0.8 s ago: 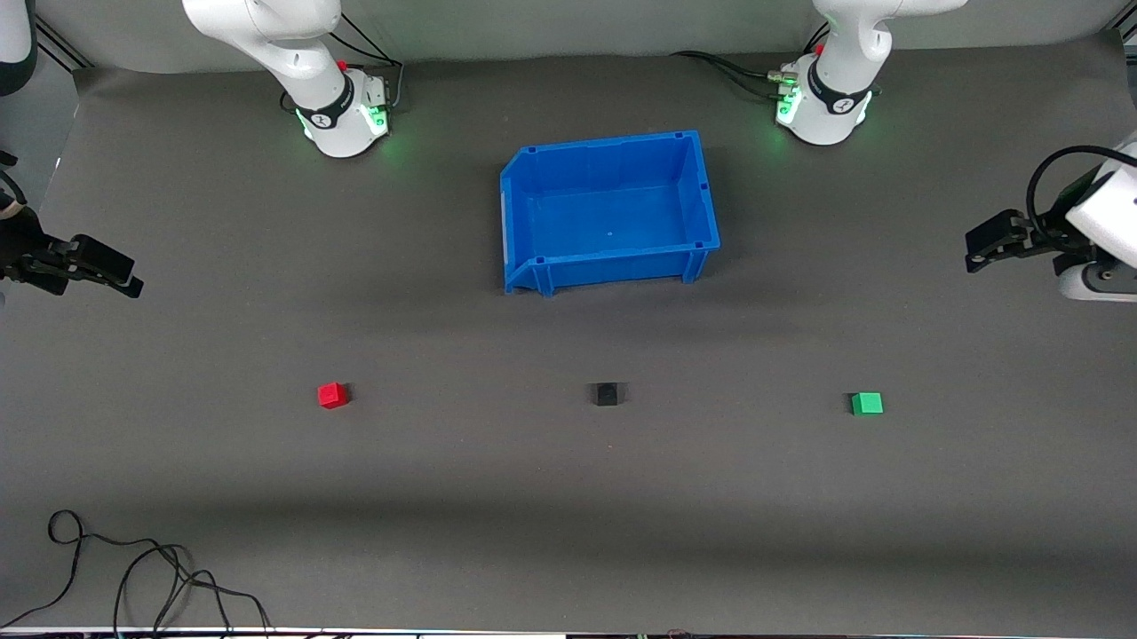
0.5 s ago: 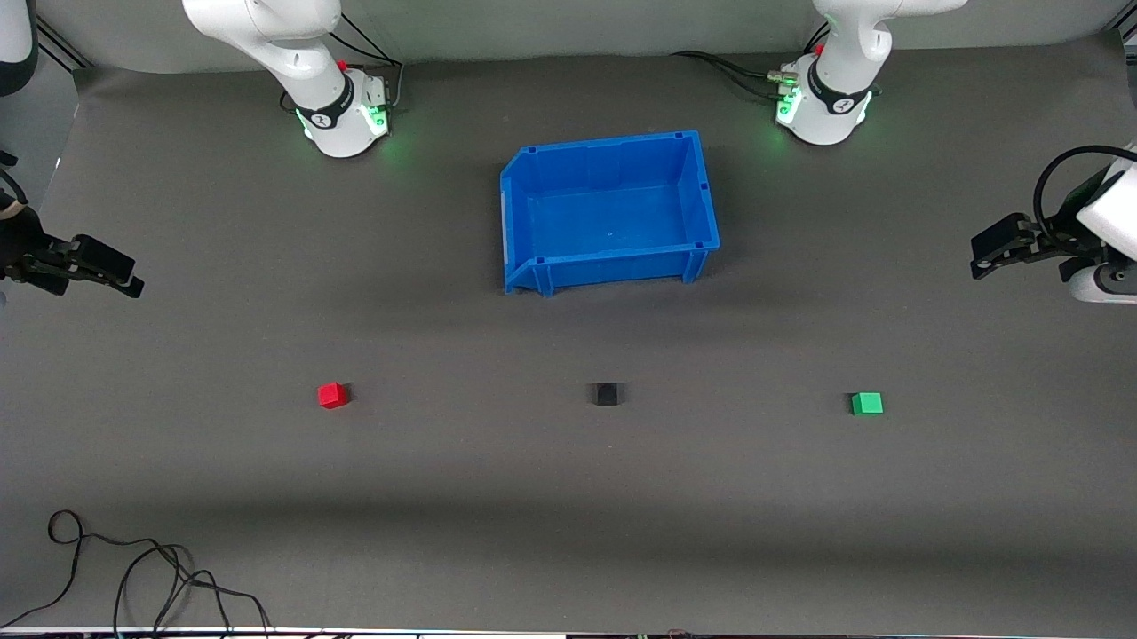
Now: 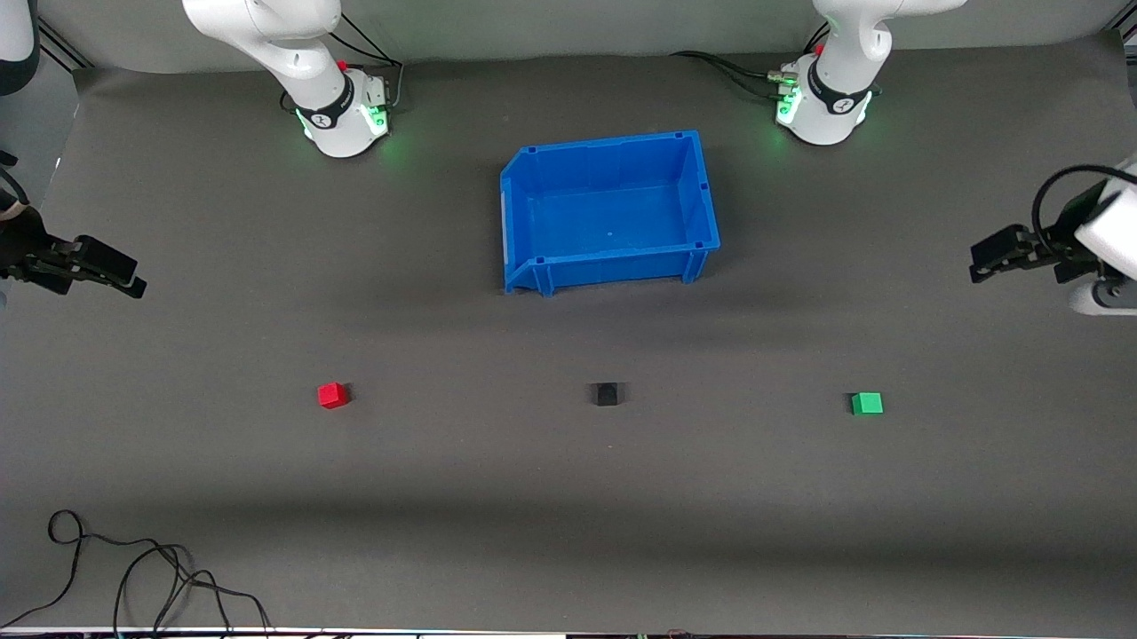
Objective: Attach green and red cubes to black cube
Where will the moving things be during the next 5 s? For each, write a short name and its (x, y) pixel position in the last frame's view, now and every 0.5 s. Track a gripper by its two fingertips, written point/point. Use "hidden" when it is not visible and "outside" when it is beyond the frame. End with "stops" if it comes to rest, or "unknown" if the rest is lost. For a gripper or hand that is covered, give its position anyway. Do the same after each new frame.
red cube: (332, 396) (332, 396) (332, 396) (332, 396) (332, 396) (332, 396) (332, 397) (335, 400) (362, 410) (415, 410) (495, 399)
green cube: (867, 403) (867, 403) (867, 403) (867, 403) (867, 403) (867, 403) (869, 408) (870, 417) (820, 417) (747, 411) (677, 402)
robot's left gripper: (976, 276)/(1054, 276) (970, 325)/(1027, 302) (953, 366)/(985, 326) (902, 408)/(907, 360) (902, 427)/(896, 382) (880, 430)/(876, 385) (876, 419)/(875, 399) (885, 429)/(883, 409) (844, 434)/(843, 414) (747, 419)/(746, 399) (683, 413)/(681, 395)
robot's right gripper: (72, 288)/(140, 292) (126, 267)/(149, 315) (207, 286)/(212, 346) (266, 336)/(268, 389) (294, 363)/(299, 410) (317, 377)/(322, 420) (331, 381)/(336, 416) (336, 391)/(338, 409) (347, 404)/(348, 423) (417, 403)/(418, 424) (509, 390)/(508, 411)

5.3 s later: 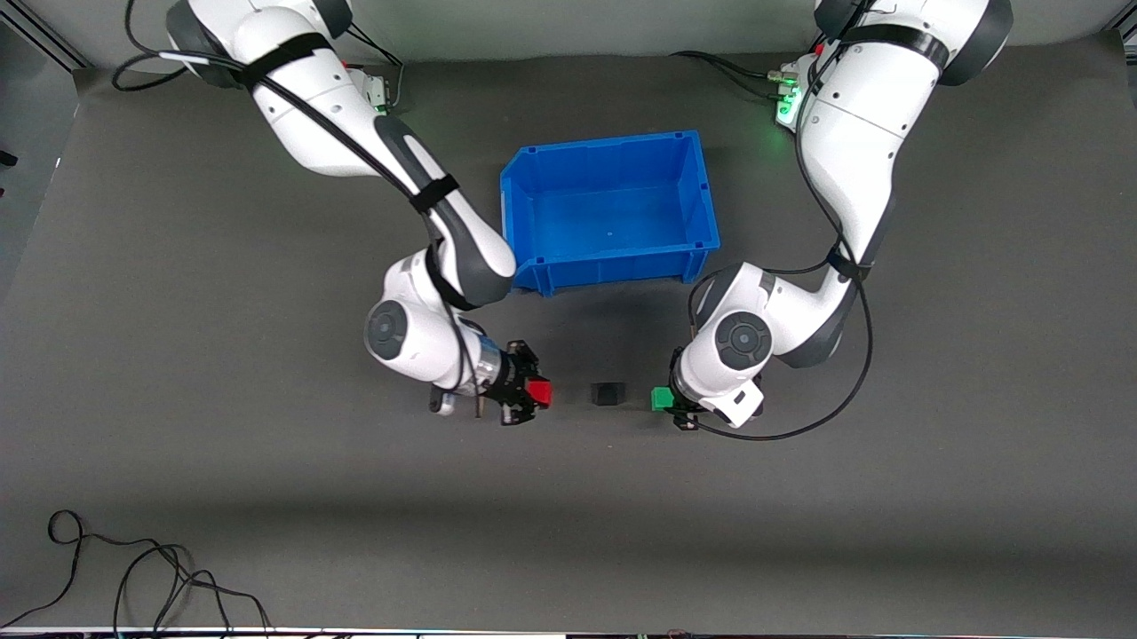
red cube: (538, 392) (562, 390) (577, 387) (581, 389) (586, 387) (591, 390) stops
green cube: (663, 399) (646, 397) (635, 394) stops
robot's left gripper: (672, 409)/(671, 391) (651, 405)/(649, 387) (647, 406)/(645, 388) (644, 406)/(642, 388) (648, 425)/(642, 379) (648, 427)/(643, 380) (650, 428)/(646, 381) (707, 431)/(718, 382) (816, 400)/(850, 358) (932, 354)/(993, 338) (961, 321)/(1029, 322)
robot's right gripper: (544, 385)/(543, 406) (572, 384)/(571, 404) (583, 381)/(583, 400) (586, 384)/(585, 403) (591, 382)/(591, 401) (594, 385)/(594, 404) (594, 382)/(594, 414) (549, 393)/(551, 442) (412, 369)/(439, 417) (259, 312)/(309, 348) (111, 301)/(175, 315)

